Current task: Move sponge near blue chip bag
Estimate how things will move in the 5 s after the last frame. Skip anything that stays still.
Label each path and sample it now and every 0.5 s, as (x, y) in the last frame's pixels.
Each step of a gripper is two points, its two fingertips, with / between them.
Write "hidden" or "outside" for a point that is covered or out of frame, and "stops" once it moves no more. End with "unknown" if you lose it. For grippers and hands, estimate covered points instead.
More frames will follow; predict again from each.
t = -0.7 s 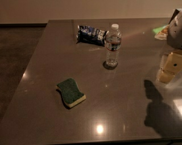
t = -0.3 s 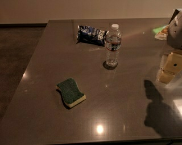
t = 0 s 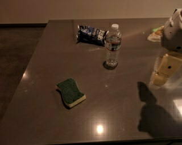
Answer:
green and yellow sponge: (71, 93) (71, 93) (71, 93) (71, 93) (71, 93) (71, 93) (71, 93) (71, 86) (72, 79) (76, 71) (78, 69)
robot gripper: (155, 86)/(149, 39) (119, 100)/(114, 46) (99, 108)/(96, 57) (87, 113)/(88, 69) (82, 115)/(84, 76) (80, 113)/(83, 82) (78, 106)/(82, 89) (80, 96)/(82, 84) (81, 87)/(83, 79) (84, 79)/(85, 71) (84, 78)/(86, 70)

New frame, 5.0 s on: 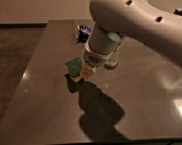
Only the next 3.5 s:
green and yellow sponge: (78, 69) (81, 59) (85, 48) (86, 48) (86, 47) (86, 46) (86, 48) (86, 51)
clear plastic water bottle: (113, 46) (113, 46) (113, 46) (116, 46) (119, 46) (130, 38) hidden hidden
robot gripper: (84, 78)/(86, 70) (87, 67)/(88, 60) (89, 57)/(91, 50) (89, 55)/(91, 49) (89, 54)/(91, 48) (89, 54)/(91, 47) (86, 57)/(93, 45) (82, 61)/(95, 44)

